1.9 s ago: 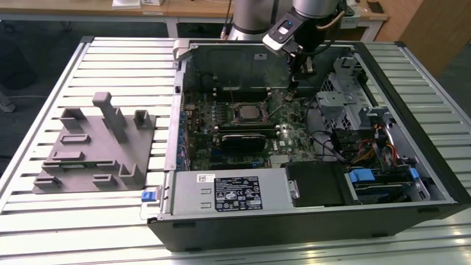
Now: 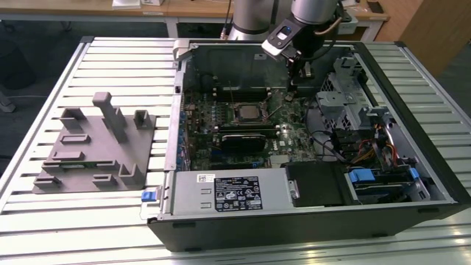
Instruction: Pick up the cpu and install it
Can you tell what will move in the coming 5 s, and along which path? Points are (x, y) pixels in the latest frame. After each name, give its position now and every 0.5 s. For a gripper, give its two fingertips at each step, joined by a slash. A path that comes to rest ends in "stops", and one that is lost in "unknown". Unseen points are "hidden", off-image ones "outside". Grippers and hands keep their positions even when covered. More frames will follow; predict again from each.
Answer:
gripper: (290, 94)/(290, 94) (290, 95)/(290, 95) (290, 95)/(290, 95) (289, 97)/(289, 96) (288, 99)/(288, 99) (287, 100)/(287, 100) stops

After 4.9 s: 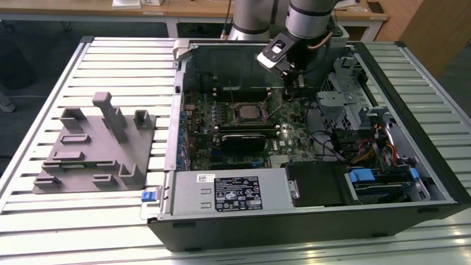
metal CPU socket retention frame: (266, 104) (266, 104) (266, 104) (266, 104) (265, 104) (265, 103) (261, 105) (253, 110) stops
gripper: (285, 102)/(285, 102) (282, 102)/(282, 102) (279, 102)/(279, 102) (276, 103)/(276, 102) (275, 103)/(275, 102) (273, 103)/(273, 103) (270, 103)/(270, 103) (268, 103)/(268, 103) (264, 104)/(264, 104) (259, 105)/(259, 105) (259, 106)/(259, 106)

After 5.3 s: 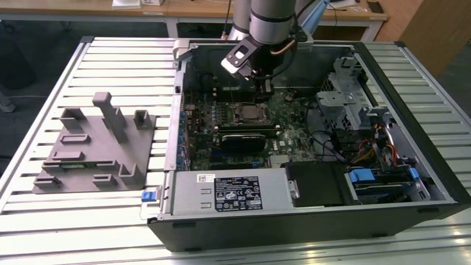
gripper: (258, 106)/(258, 106) (255, 107)/(255, 107) (253, 107)/(253, 107) (252, 109)/(252, 109) (248, 110)/(248, 110) (245, 112)/(245, 112) stops

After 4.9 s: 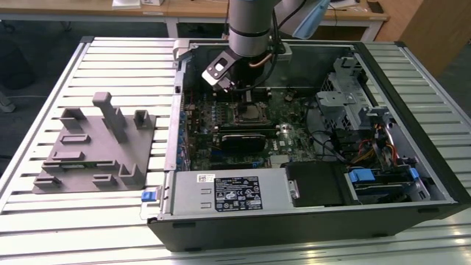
gripper: (242, 114)/(242, 114) (246, 114)/(246, 114) (249, 114)/(249, 114) (250, 114)/(250, 114) (250, 114)/(250, 114) (250, 113)/(250, 113) (250, 112)/(250, 112) (251, 111)/(251, 111) (251, 110)/(251, 110) (251, 108)/(251, 108) (252, 105)/(252, 104)

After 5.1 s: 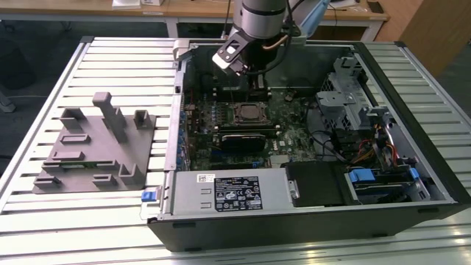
gripper: (252, 104)/(252, 104) (252, 100)/(252, 100) (253, 95)/(253, 95) (253, 90)/(253, 90) stops

